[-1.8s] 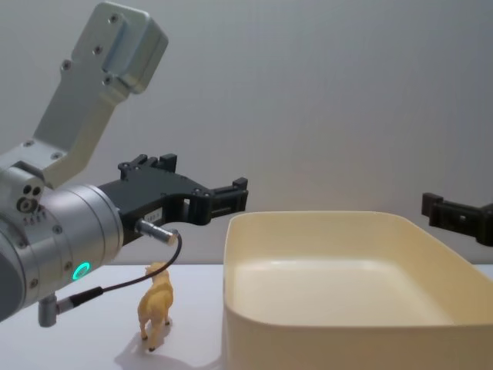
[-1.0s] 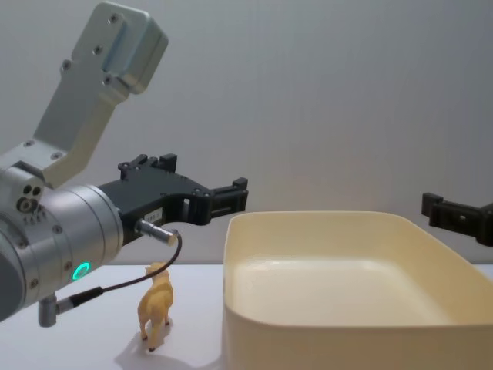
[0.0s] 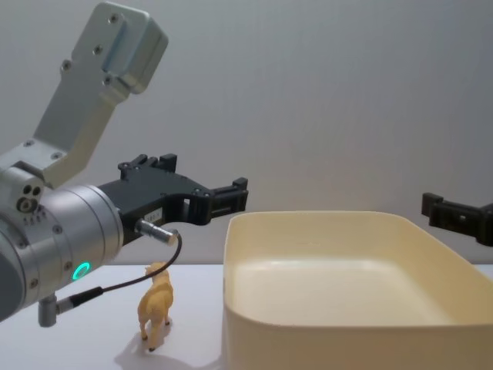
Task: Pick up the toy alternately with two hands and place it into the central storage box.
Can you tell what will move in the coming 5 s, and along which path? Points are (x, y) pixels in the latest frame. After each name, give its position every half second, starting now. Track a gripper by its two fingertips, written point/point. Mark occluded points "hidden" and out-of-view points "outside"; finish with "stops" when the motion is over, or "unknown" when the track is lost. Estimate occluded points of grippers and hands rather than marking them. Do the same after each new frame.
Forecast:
right gripper: (427, 203)/(491, 193) (429, 203)/(491, 192) (444, 201)/(491, 190) outside outside outside outside outside outside outside outside

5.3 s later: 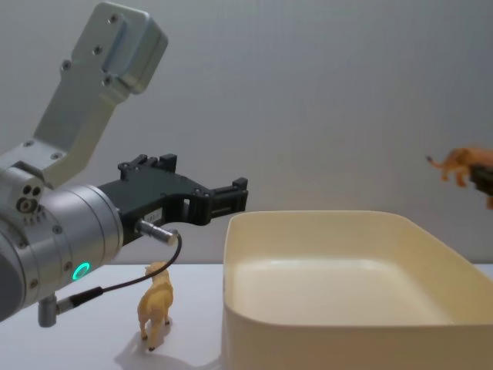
orange toy tiger: (475, 167) (391, 257) (389, 284) stops
right gripper: (473, 173)/(487, 166) (385, 178)/(418, 168) (367, 180)/(421, 164) (453, 180)/(491, 166) outside outside outside outside outside outside outside

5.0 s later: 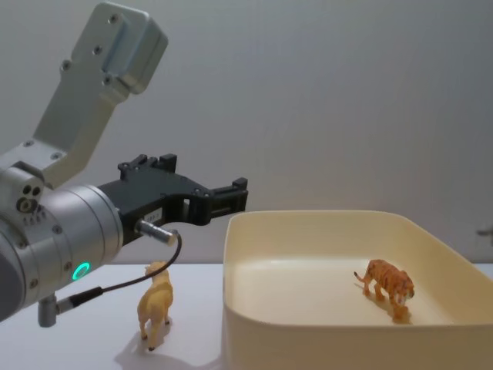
orange toy tiger: (389, 284) (389, 284) (380, 286) (365, 292) (352, 301) stops
black toy panther: (491, 235) (449, 170) (410, 237) (398, 285) (392, 284) stops
left gripper: (169, 161)/(242, 186) (169, 161)/(242, 186) (169, 161)/(242, 186) (169, 161)/(242, 186) (169, 161)/(242, 186) (147, 176)/(221, 200) (115, 214)/(189, 234) (129, 244)/(193, 271) (128, 267)/(188, 292) (127, 281)/(185, 300) (133, 288)/(187, 304)
right gripper: outside (444, 181)/(458, 173) (389, 178)/(420, 169) (383, 170)/(432, 162) (407, 152)/(466, 146) (426, 142)/(488, 136) (431, 139)/(491, 133) stops

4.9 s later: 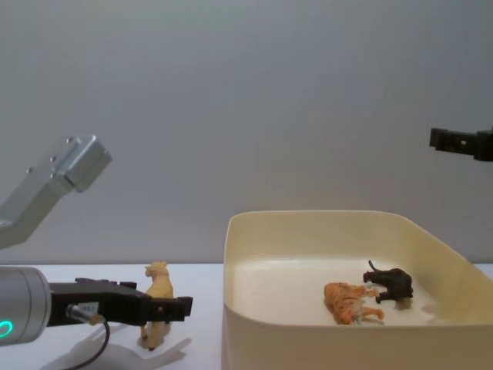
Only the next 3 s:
yellow toy sheep: (156, 302) (155, 292) (154, 281) (166, 258) (198, 213) (230, 178) (257, 177)
left gripper: (132, 288)/(188, 305) (140, 286)/(181, 298) (149, 283)/(174, 292) (167, 264)/(183, 270) (200, 221)/(215, 227) (233, 187)/(247, 192) (259, 187)/(272, 190)

